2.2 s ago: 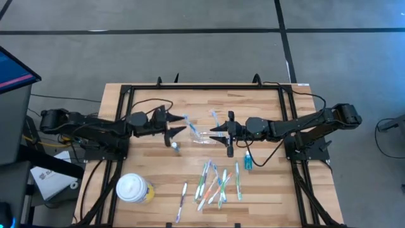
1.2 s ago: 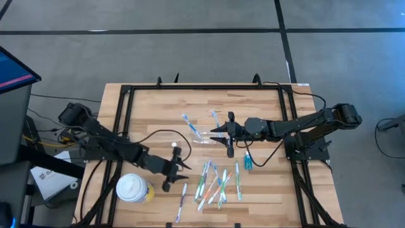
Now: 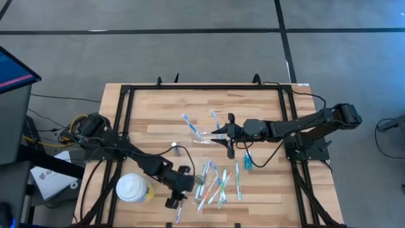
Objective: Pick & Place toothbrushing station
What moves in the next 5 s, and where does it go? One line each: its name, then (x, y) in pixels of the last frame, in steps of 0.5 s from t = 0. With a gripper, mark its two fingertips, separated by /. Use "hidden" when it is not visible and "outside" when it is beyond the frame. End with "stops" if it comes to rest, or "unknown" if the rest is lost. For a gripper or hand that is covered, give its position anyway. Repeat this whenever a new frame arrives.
purple and white toothbrush: (182, 203) (182, 203) (181, 202) (181, 201) (181, 198) (181, 190) (182, 181) (185, 167) (192, 144) (195, 139) (198, 138)
robot's left gripper: (190, 190)/(188, 197) (185, 186)/(187, 192) (184, 183)/(186, 188) (183, 183)/(186, 188) (185, 185)/(186, 186) (190, 185)/(190, 186) (196, 178)/(196, 178) (196, 155)/(196, 155) (202, 130)/(202, 130) (205, 119)/(205, 120) (209, 122)/(209, 122)
robot's right gripper: (211, 139)/(211, 134) (211, 140)/(211, 134) (211, 140)/(211, 134) (211, 140)/(211, 134) (211, 140)/(211, 134) (211, 140)/(211, 134) (211, 140)/(211, 134) (211, 148)/(211, 141) (215, 146)/(216, 140) (215, 144)/(216, 138) (208, 144)/(209, 140)

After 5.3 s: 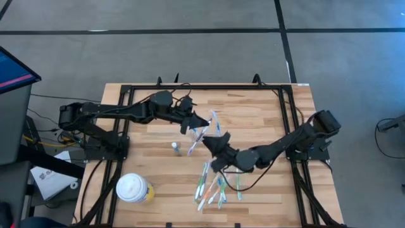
purple and white toothbrush: (199, 137) (199, 136) (198, 135) (201, 136) (208, 139) (214, 135) (219, 130) (223, 126) (227, 122) (226, 123) (222, 124)
robot's left gripper: (209, 123)/(209, 124) (209, 124)/(209, 124) (209, 125)/(209, 125) (209, 122)/(209, 122) (204, 120)/(204, 120) (195, 121)/(195, 122) (193, 129)/(193, 129) (192, 138)/(192, 138) (191, 145)/(191, 146) (191, 149)/(191, 149) (190, 150)/(190, 150)
robot's right gripper: (203, 140)/(203, 137) (196, 137)/(196, 135) (196, 136)/(196, 136) (196, 136)/(196, 135) (203, 136)/(204, 135) (213, 133)/(213, 133) (218, 127)/(218, 127) (223, 123)/(223, 122) (226, 121)/(226, 120) (226, 121)/(226, 120) (221, 123)/(221, 123)

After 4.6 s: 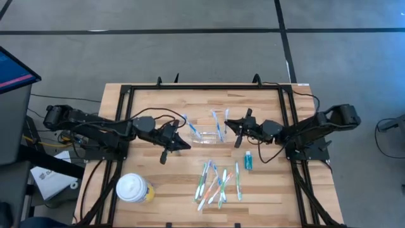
robot's right gripper: (225, 121)/(225, 121) (221, 124)/(221, 124) (220, 126)/(221, 124) (221, 124)/(222, 122) (222, 125)/(224, 121) (225, 124)/(229, 118) (235, 138)/(237, 135) (239, 152)/(241, 150) (235, 152)/(237, 149) (244, 155)/(248, 152) (248, 152)/(253, 149)

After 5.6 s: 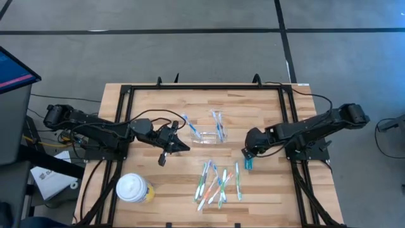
small blue mouthwash bottle: (248, 161) (249, 161) (247, 163) (244, 166) (241, 168) stops
robot's right gripper: (248, 153)/(253, 150) (245, 155)/(250, 152) (246, 155)/(248, 154) (247, 154)/(248, 154) (249, 161)/(250, 158) (249, 166)/(250, 158) (249, 166)/(249, 159) stops

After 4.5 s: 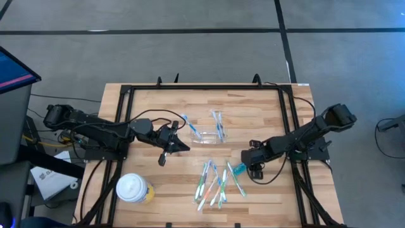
small blue mouthwash bottle: (240, 168) (241, 168) (239, 172) (237, 171) (238, 167) (237, 155) (233, 144) (223, 137) (213, 132) stops
robot's right gripper: (249, 167)/(249, 160) (248, 167)/(247, 161) (247, 171)/(246, 167) (245, 172)/(245, 169) (248, 167)/(248, 164) (247, 155)/(247, 152) (242, 144)/(242, 141) (237, 136)/(237, 133) (228, 128)/(228, 124) (226, 127)/(225, 124) (223, 125)/(222, 122)

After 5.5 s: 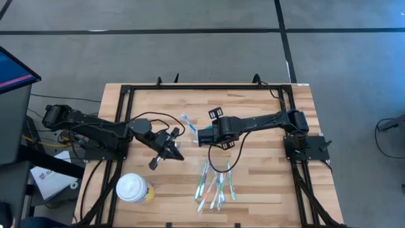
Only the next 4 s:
robot's right gripper: (221, 125)/(220, 122) (221, 126)/(220, 123) (221, 126)/(219, 124) (219, 126)/(217, 124) (220, 126)/(217, 123) (219, 127)/(216, 124) (217, 130)/(214, 127) (217, 131)/(213, 127) (213, 130)/(209, 125)

